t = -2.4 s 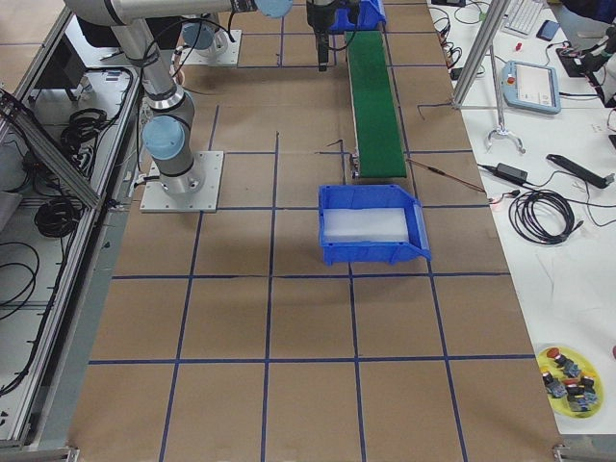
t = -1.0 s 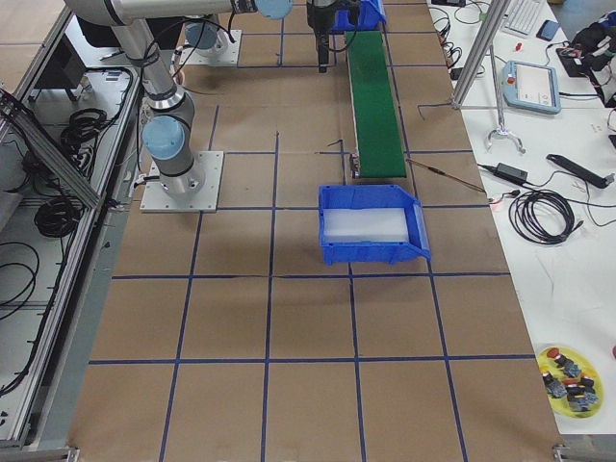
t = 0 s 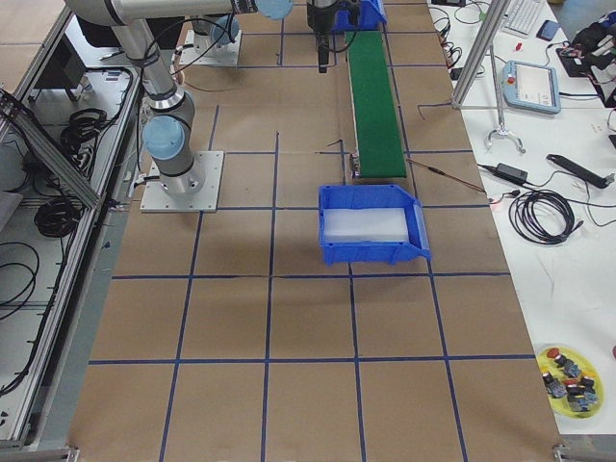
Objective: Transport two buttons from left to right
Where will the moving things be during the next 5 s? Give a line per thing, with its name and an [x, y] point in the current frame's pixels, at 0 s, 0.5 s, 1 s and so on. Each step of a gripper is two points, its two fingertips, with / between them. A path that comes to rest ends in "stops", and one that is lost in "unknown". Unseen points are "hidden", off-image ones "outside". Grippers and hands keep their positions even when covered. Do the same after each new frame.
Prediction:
robot's left gripper: outside outside outside outside outside/[332, 2] [330, 3]/[330, 13] [329, 7]/[329, 16] [329, 9]/[329, 17] [331, 7]/[331, 11] outside outside

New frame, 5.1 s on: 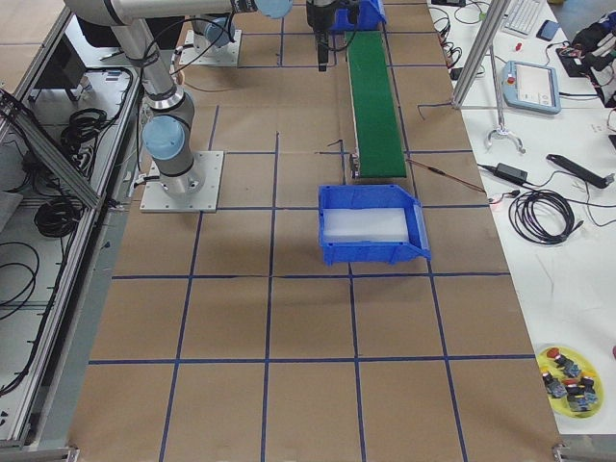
yellow-capped push button: hidden hidden hidden hidden [366, 39] [366, 41] [366, 44] [367, 47] [367, 51] [368, 55] [368, 59]
robot's left gripper: outside outside [363, 19]/[363, 24] [361, 34]/[362, 39] [361, 38]/[361, 43] [366, 22]/[368, 34] outside/[367, 4] outside outside outside outside
robot's right gripper: [321, 51]/[322, 71] [321, 52]/[322, 71] [321, 52]/[322, 72] [321, 52]/[322, 72] [321, 53]/[322, 72] [321, 53]/[322, 72] [321, 53]/[322, 72] [321, 53]/[322, 72] [324, 56]/[326, 76] [335, 63]/[337, 82] [347, 67]/[349, 87]

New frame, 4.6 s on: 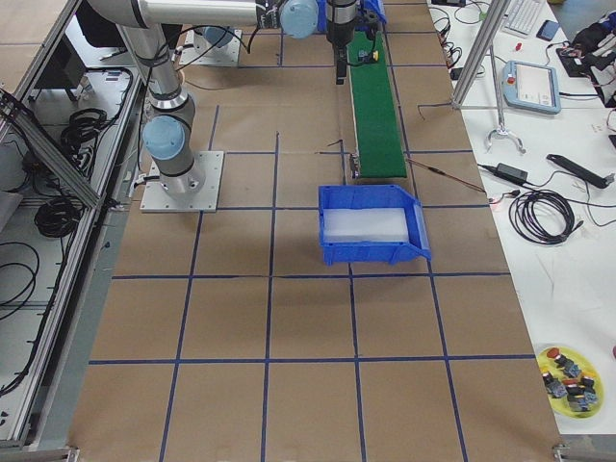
yellow-capped push button: [368, 56] [368, 59] hidden hidden hidden hidden hidden hidden [373, 88] [373, 91] [374, 94]
robot's left gripper: outside outside outside/[361, 3] [358, 3]/[359, 13] [358, 7]/[358, 16] [358, 10]/[359, 14] outside/[359, 2] outside outside [366, 5]/[367, 10] [371, 27]/[372, 32]
robot's right gripper: [337, 64]/[339, 83] [348, 68]/[351, 87] [358, 73]/[361, 92] [361, 79]/[364, 99] [367, 90]/[370, 109] [371, 93]/[374, 111] [371, 95]/[375, 113] [371, 97]/[374, 116] stops

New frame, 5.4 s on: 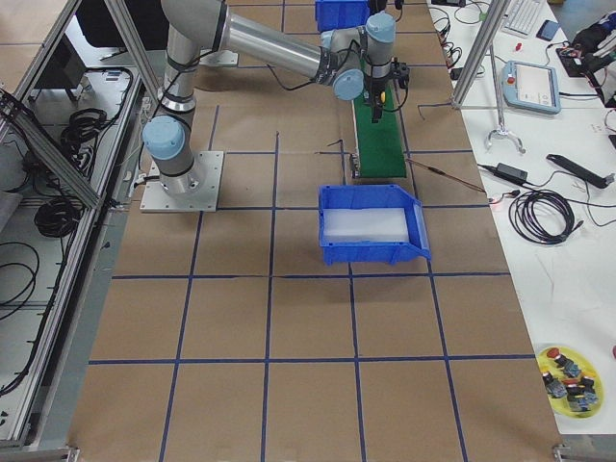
yellow-capped push button: [374, 97] [375, 101] [376, 106] [376, 111] [377, 115] [377, 118] [378, 122] [378, 128] [379, 133] [378, 128] [375, 137]
robot's left gripper: [369, 39]/[369, 45] [366, 41]/[367, 46] [365, 42]/[366, 48] [368, 17]/[370, 29] outside outside stops
robot's right gripper: [372, 103]/[375, 122] [370, 106]/[372, 125] [372, 101]/[373, 121] [374, 104]/[373, 124] [375, 108]/[373, 127] [374, 110]/[372, 129] [373, 115]/[371, 134] [373, 124]/[371, 141] [373, 132]/[372, 140] [373, 127]/[372, 136] [363, 141]/[364, 152]

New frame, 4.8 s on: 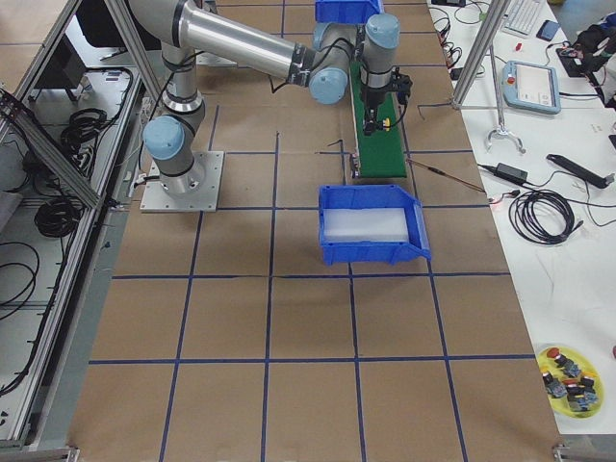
yellow-capped push button: [377, 124] [369, 165] [361, 205] [355, 221] [349, 226] stops
red-capped push button: hidden hidden [371, 80] [371, 82] [372, 87] [372, 90] hidden hidden hidden [375, 108] [375, 112]
robot's right gripper: [366, 129]/[366, 139] [356, 177]/[357, 188] [353, 212]/[354, 224] [343, 222]/[344, 234] [337, 225]/[338, 236] [338, 217]/[340, 239] [352, 208]/[355, 233] [377, 165]/[381, 189] [382, 111]/[385, 136] [383, 95]/[387, 117] [388, 99]/[394, 119]

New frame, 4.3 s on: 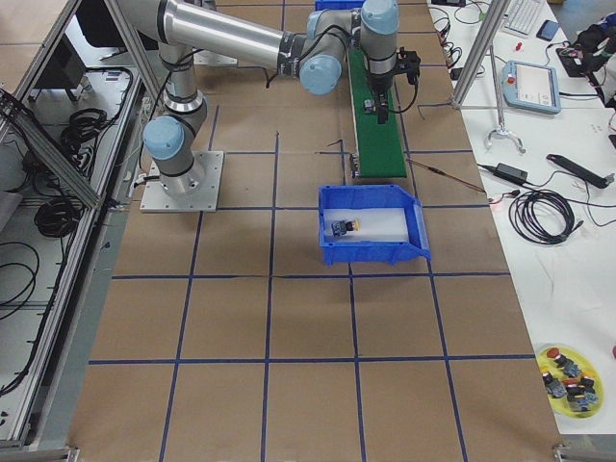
red-capped push button: [374, 106] [375, 110] [376, 114] [376, 118] [377, 123] [378, 127] [379, 132] [380, 134] [381, 136] [382, 147] [383, 168]
robot's right gripper: [379, 99]/[381, 123] [387, 94]/[394, 115] [386, 107]/[391, 126] [381, 115]/[384, 134] [380, 117]/[382, 136] [379, 119]/[380, 138] [377, 122]/[378, 141] [374, 129]/[376, 147] [373, 138]/[373, 146] [375, 137]/[375, 146] [376, 157]/[379, 167]

